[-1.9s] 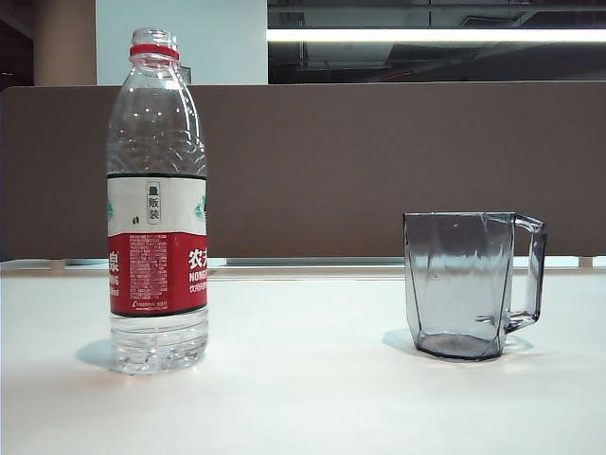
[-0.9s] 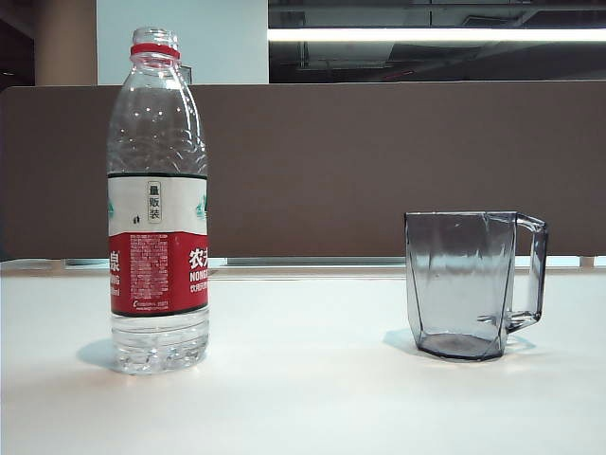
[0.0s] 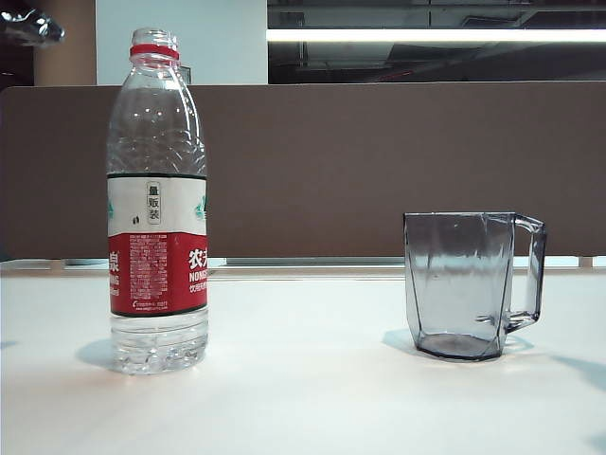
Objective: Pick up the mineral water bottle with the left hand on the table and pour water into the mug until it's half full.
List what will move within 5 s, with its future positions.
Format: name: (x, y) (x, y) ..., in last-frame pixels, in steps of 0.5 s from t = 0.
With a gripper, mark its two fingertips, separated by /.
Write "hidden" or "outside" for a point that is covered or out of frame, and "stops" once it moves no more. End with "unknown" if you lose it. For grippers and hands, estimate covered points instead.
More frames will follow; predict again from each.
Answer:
robot's left gripper: (51, 35)/(54, 32) (47, 85)/(72, 58) (38, 176)/(79, 136) (44, 174)/(87, 140) (111, 210)/(157, 186) (126, 201)/(174, 180) (150, 208)/(199, 189) (164, 205)/(212, 183) (173, 198)/(221, 177) stops

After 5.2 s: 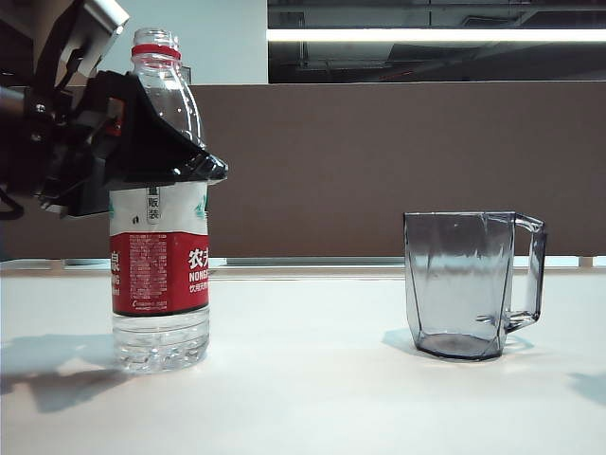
clear water bottle with red label: (158, 204) (158, 204) (156, 204) (180, 159) (200, 161) (290, 182) (332, 184) (342, 196) (348, 199) (355, 189) (356, 189)
robot's left gripper: (176, 196)/(223, 174) (183, 193)/(213, 178) (174, 193)/(209, 180) (195, 154)/(230, 140) (208, 152)/(244, 143) (292, 176)/(332, 184) (340, 175)/(374, 201) (348, 184)/(372, 222) (361, 181)/(378, 224) (370, 173)/(375, 220) (371, 174)/(372, 222)

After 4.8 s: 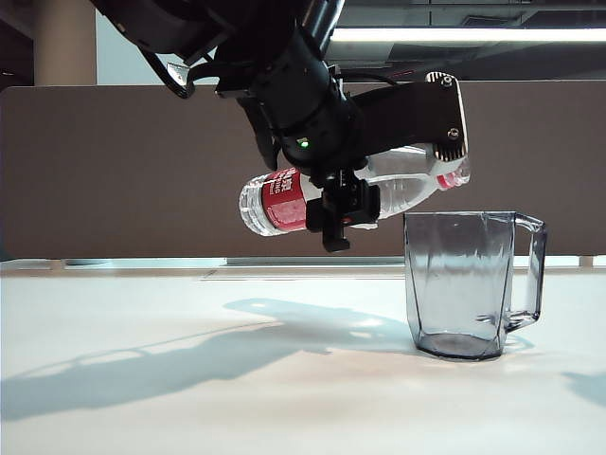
clear water bottle with red label: (356, 190) (355, 189) (346, 189) (346, 190) (347, 191) (345, 191) (344, 190) (344, 189) stops
robot's left gripper: (371, 174)/(372, 222) (372, 174)/(371, 222) (363, 174)/(360, 222) stops

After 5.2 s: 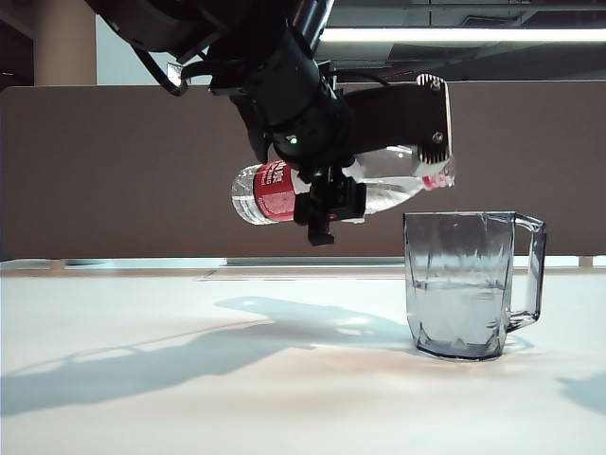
clear water bottle with red label: (343, 184) (344, 157) (288, 142) (237, 156) (206, 171) (181, 188) (158, 205) (158, 205) (155, 205) (150, 206) (144, 206)
robot's left gripper: (361, 171)/(360, 219) (354, 142)/(370, 184) (304, 129)/(335, 143) (254, 145)/(289, 148) (229, 161)/(266, 159) (177, 171)/(216, 166) (167, 194)/(207, 189) (167, 195)/(207, 190) (156, 193)/(221, 185) (155, 191)/(219, 183) (127, 184)/(192, 179)

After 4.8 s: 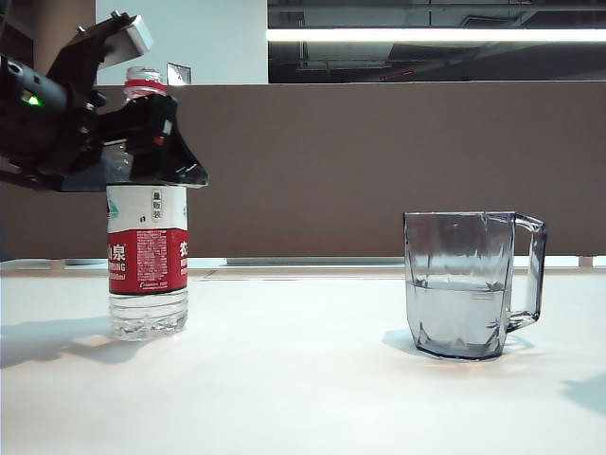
robot's left gripper: (141, 188)/(205, 182) (110, 184)/(177, 181) (87, 194)/(156, 192) (68, 124)/(73, 122) (16, 47)/(20, 45) outside outside outside outside outside outside

